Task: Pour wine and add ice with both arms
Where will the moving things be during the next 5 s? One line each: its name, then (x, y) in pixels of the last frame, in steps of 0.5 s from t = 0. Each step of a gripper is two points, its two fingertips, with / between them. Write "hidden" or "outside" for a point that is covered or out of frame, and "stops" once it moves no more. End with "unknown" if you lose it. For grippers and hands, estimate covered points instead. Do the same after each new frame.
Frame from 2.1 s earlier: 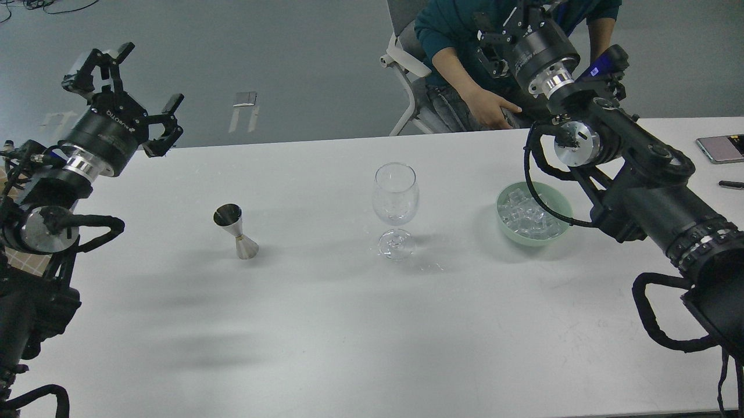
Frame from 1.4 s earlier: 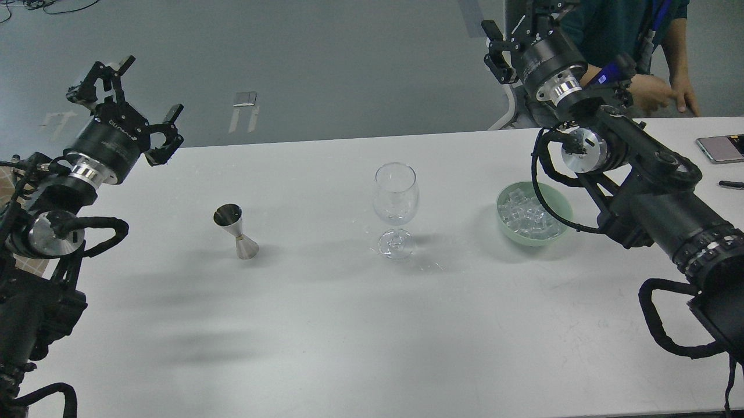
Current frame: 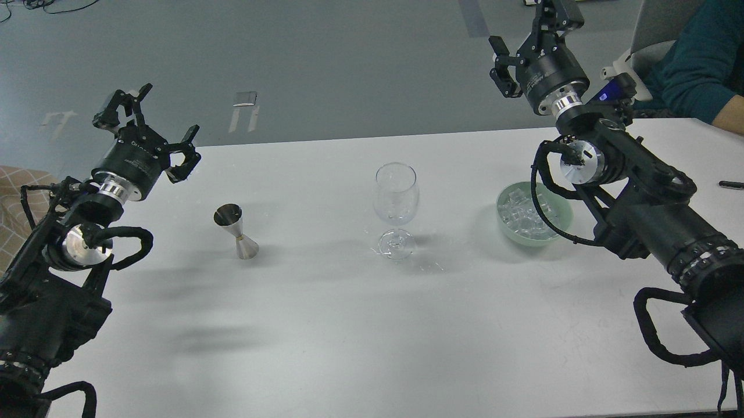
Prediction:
robot's left gripper: (149, 86)/(193, 124) (141, 72)/(186, 109) (155, 75)/(198, 114) (158, 67)/(201, 107) (155, 71)/(200, 110) (157, 73)/(201, 112) (155, 73)/(200, 112) (158, 75)/(203, 113) (138, 97)/(188, 137) (153, 170)/(207, 205) (176, 223)/(228, 244)
robot's right gripper: outside/(494, 38) outside/(490, 42) outside/(484, 41) outside/(481, 41) outside/(481, 41) outside/(479, 40) outside/(477, 37) outside/(478, 37) outside/(477, 38) outside/(481, 43) outside/(483, 46)

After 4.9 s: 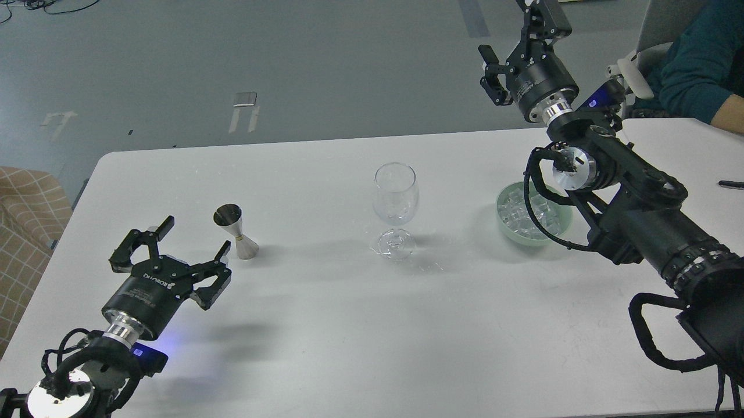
steel jigger: (236, 231) (236, 231) (236, 231) (236, 231) (236, 231) (238, 220) (236, 184) (291, 167) (331, 150) (353, 145) (356, 149)
robot's left gripper: (172, 219)/(224, 242) (193, 230)/(240, 247) (210, 225)/(255, 244) (223, 219)/(258, 234) (235, 216)/(247, 221) (241, 215)/(241, 215) (239, 180)/(239, 180) (297, 166)/(297, 166) (338, 143)/(338, 143) (355, 145)/(355, 145) (355, 147)/(355, 147)
robot's right gripper: outside/(483, 46) outside/(485, 47) (519, 4)/(488, 53) (518, 6)/(487, 54) (514, 7)/(484, 56) (515, 9)/(485, 57) (515, 8)/(484, 57) (514, 14)/(484, 61) (513, 16)/(483, 63) stops

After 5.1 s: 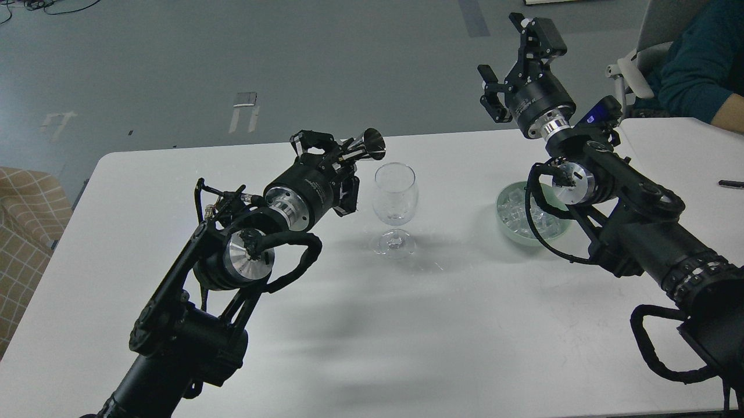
steel jigger: (357, 150) (360, 157) (359, 161) (358, 164) (351, 146) (352, 141) (345, 127) (335, 109) (256, 147) (218, 187) (218, 209)
robot's left gripper: (352, 145)/(352, 145) (353, 151)/(353, 151) (350, 153)/(350, 153) (350, 154)/(350, 154) (341, 135)/(341, 135) (341, 127)/(341, 127) (348, 119)/(348, 119) (327, 101)/(329, 105) (250, 139)/(261, 146) (215, 180)/(230, 186) (214, 195)/(231, 200)

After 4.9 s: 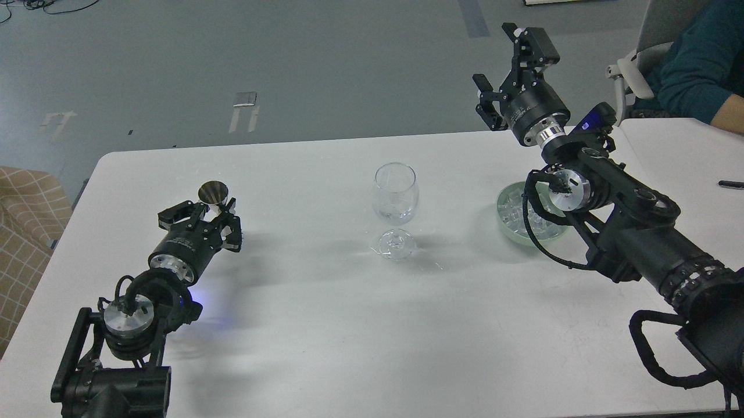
steel jigger: (217, 208) (222, 218) stops
robot's left gripper: (214, 194)/(231, 200) (211, 200)/(235, 208) (198, 204)/(243, 219) (201, 224)/(245, 244) (114, 246)/(164, 268) outside/(34, 152) (24, 22)/(84, 69) (33, 23)/(93, 70) (43, 29)/(101, 75) stops
robot's right gripper: (505, 29)/(477, 76) (505, 29)/(477, 76) (505, 30)/(477, 76) (504, 32)/(476, 78) (534, 15)/(507, 65) (534, 88)/(555, 109) (538, 181)/(560, 176) (531, 199)/(554, 195) (526, 211)/(546, 207) (524, 215)/(541, 212) (524, 217)/(531, 216)

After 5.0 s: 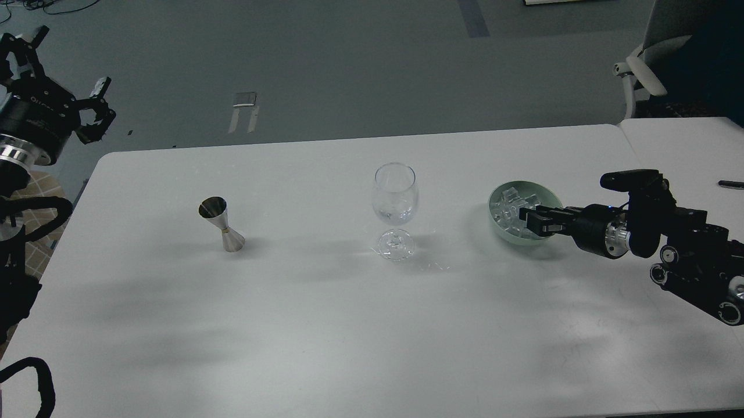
clear ice cube: (522, 216) (537, 202) (521, 88) (386, 131) (380, 161) (387, 169) (397, 211) stops
robot's left gripper: (44, 30)/(102, 76) (47, 31)/(104, 76) (48, 25)/(106, 72) (49, 26)/(107, 72) (52, 27)/(109, 73) (57, 31)/(114, 76) (57, 31)/(113, 76) (57, 31)/(113, 76) (81, 28)/(132, 75) (105, 23)/(150, 71) (131, 22)/(174, 71)
robot's right gripper: (524, 217)/(531, 216) (539, 201)/(543, 201) (522, 88)/(527, 87) (387, 130)/(391, 127) (384, 165)/(389, 160) (389, 169)/(395, 163) (387, 172)/(403, 157) (363, 86)/(402, 79) outside outside outside

